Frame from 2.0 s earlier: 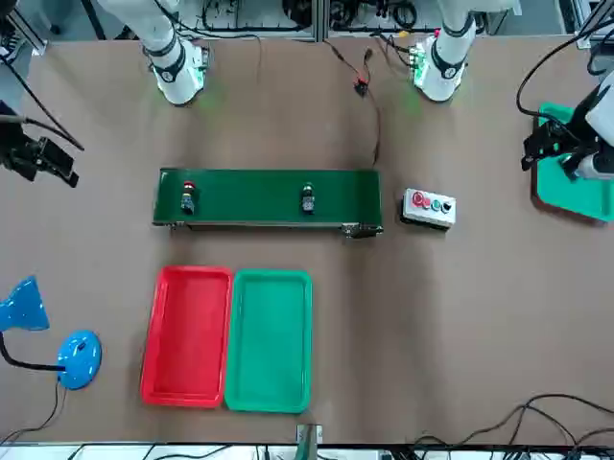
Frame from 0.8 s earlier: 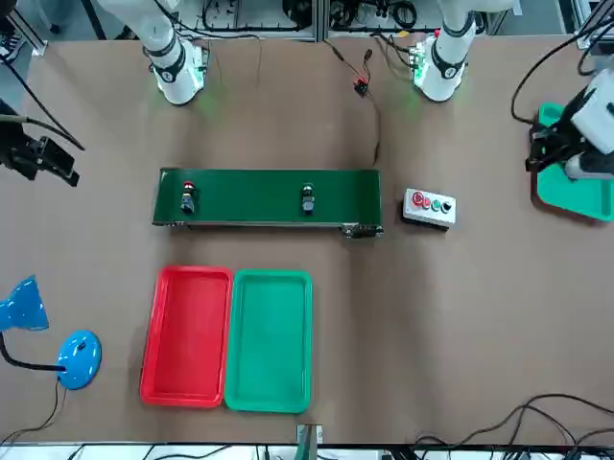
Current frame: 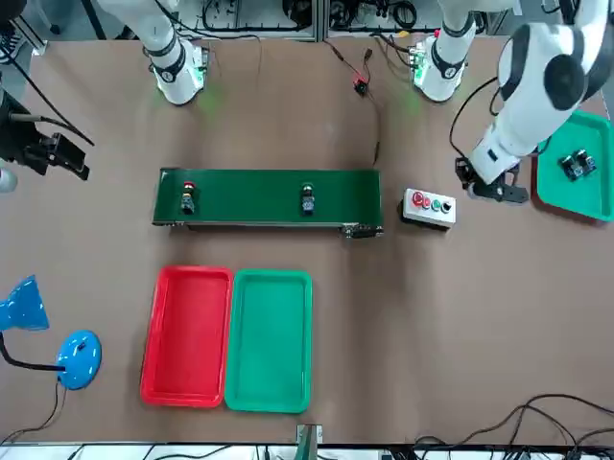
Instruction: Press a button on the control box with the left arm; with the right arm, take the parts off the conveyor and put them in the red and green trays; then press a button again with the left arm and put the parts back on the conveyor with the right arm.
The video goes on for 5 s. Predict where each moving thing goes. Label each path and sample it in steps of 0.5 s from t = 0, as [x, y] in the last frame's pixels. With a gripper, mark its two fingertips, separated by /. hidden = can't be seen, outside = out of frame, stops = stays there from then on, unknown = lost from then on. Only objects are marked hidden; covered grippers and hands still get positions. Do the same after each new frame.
left gripper: [43, 173]/[85, 178] [46, 175]/[88, 179] [49, 175]/[91, 180] [51, 176]/[93, 181] [52, 177]/[94, 182] [54, 180]/[96, 184] [68, 192]/[108, 196] [95, 205]/[132, 207] [121, 207]/[154, 206] [154, 207]/[184, 207] [166, 205]/[192, 205]
right gripper: [465, 188]/[474, 190] [442, 190]/[448, 191] [433, 199]/[438, 200] [430, 202]/[434, 203] [427, 204]/[432, 205] [434, 204]/[443, 205] [467, 203]/[493, 202] [512, 196]/[554, 196] [522, 178]/[568, 182] stops

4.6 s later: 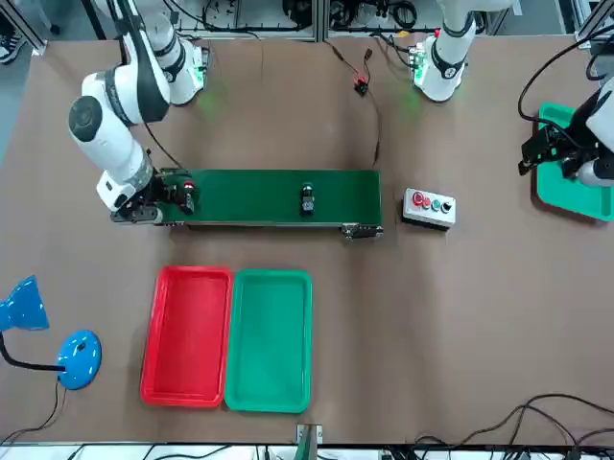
red-capped push-button part: [188, 197] [188, 197] [188, 197] [188, 197] [181, 216] [175, 235] [169, 263] [163, 303] [168, 310] [172, 310] [174, 310]
left gripper: [161, 207]/[190, 207] [168, 205]/[193, 205] [174, 203]/[195, 203] [180, 201]/[198, 201] [173, 222]/[190, 222] [166, 243]/[183, 243] [160, 271]/[176, 271] [155, 309]/[171, 309] [160, 316]/[175, 316] [163, 315]/[181, 315] [165, 301]/[189, 302]

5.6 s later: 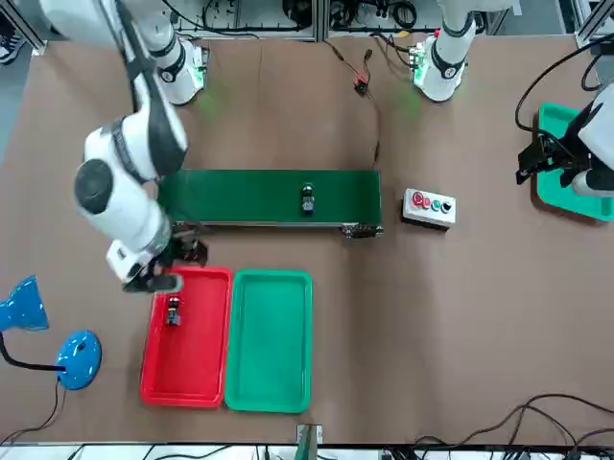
green-capped push-button part: [308, 198] [308, 198] [308, 198] [308, 198] [308, 198] [308, 198] [308, 198] [308, 198] [301, 212] [268, 264] [259, 298]
left gripper: [174, 259]/[204, 261] [222, 228]/[251, 230] [271, 196]/[297, 199] [293, 196]/[316, 199] [298, 195]/[321, 198] [299, 196]/[320, 199] [300, 197]/[318, 200] [302, 198]/[316, 201] [295, 212]/[310, 216] [261, 264]/[276, 269] [252, 298]/[267, 303]

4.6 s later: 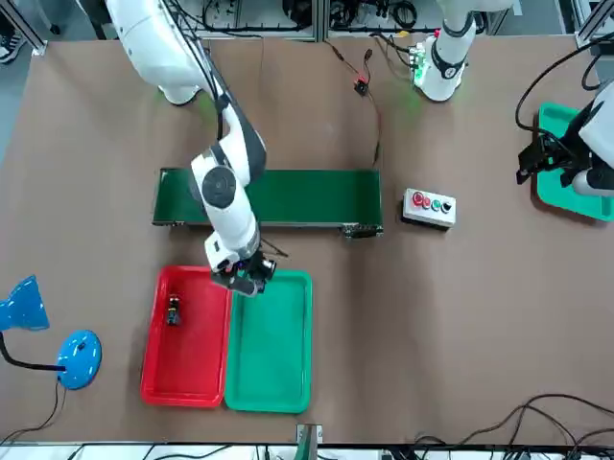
green-capped push-button part: [260, 276] [258, 304] [256, 313] stops
left gripper: [253, 276]/[269, 281] [252, 304]/[266, 309] [249, 313]/[263, 318] [250, 314]/[264, 319] [249, 313]/[267, 319] [242, 313]/[265, 321] [202, 314]/[229, 326] [125, 286]/[160, 299] [64, 222]/[108, 231] [24, 166]/[71, 171] [18, 158]/[65, 163]
right gripper: [520, 184]/[564, 186] [518, 183]/[562, 186] [517, 183]/[562, 186] [517, 183]/[562, 186] [517, 183]/[562, 186] [517, 183]/[562, 186] [517, 183]/[562, 186] [517, 183]/[562, 186] [518, 183]/[563, 186] [517, 182]/[562, 185] [511, 171]/[551, 174]

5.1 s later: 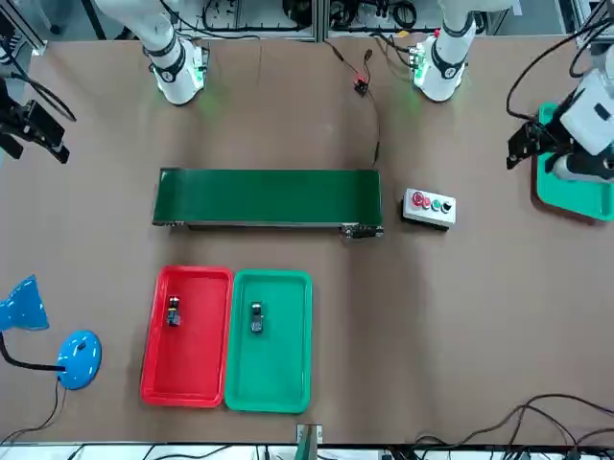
left gripper: [17, 157]/[64, 162] [17, 157]/[64, 162] [18, 158]/[65, 162] [20, 160]/[67, 163] [21, 160]/[68, 163] [21, 161]/[68, 163] [21, 161]/[68, 163] [19, 161]/[66, 163] [19, 163]/[66, 165] [43, 191]/[88, 192] [99, 256]/[136, 256]
right gripper: [509, 169]/[549, 172] [505, 165]/[532, 166] [483, 177]/[502, 178] [461, 189]/[471, 190] [448, 196]/[453, 197] [439, 201]/[444, 202] [436, 204]/[441, 205] [436, 204]/[441, 206] [450, 208]/[461, 209] [477, 205]/[502, 205] [497, 184]/[533, 186]

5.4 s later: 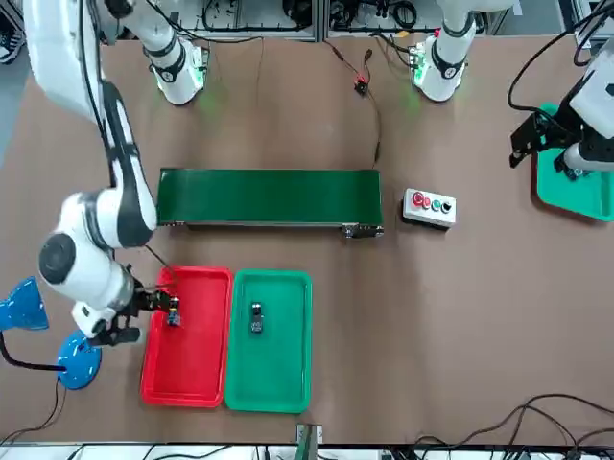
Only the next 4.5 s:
red-capped push-button part: [174, 310] [174, 310] [174, 310] [174, 310] [174, 309] [174, 309] [175, 309] [172, 295] [170, 255] [167, 203]
left gripper: [144, 309]/[176, 308] [155, 313]/[179, 312] [161, 313]/[183, 311] [165, 314]/[187, 312] [166, 315]/[185, 313] [167, 315]/[184, 313] [168, 315]/[182, 313] [164, 304]/[179, 302] [161, 265]/[178, 264] [157, 216]/[176, 214]

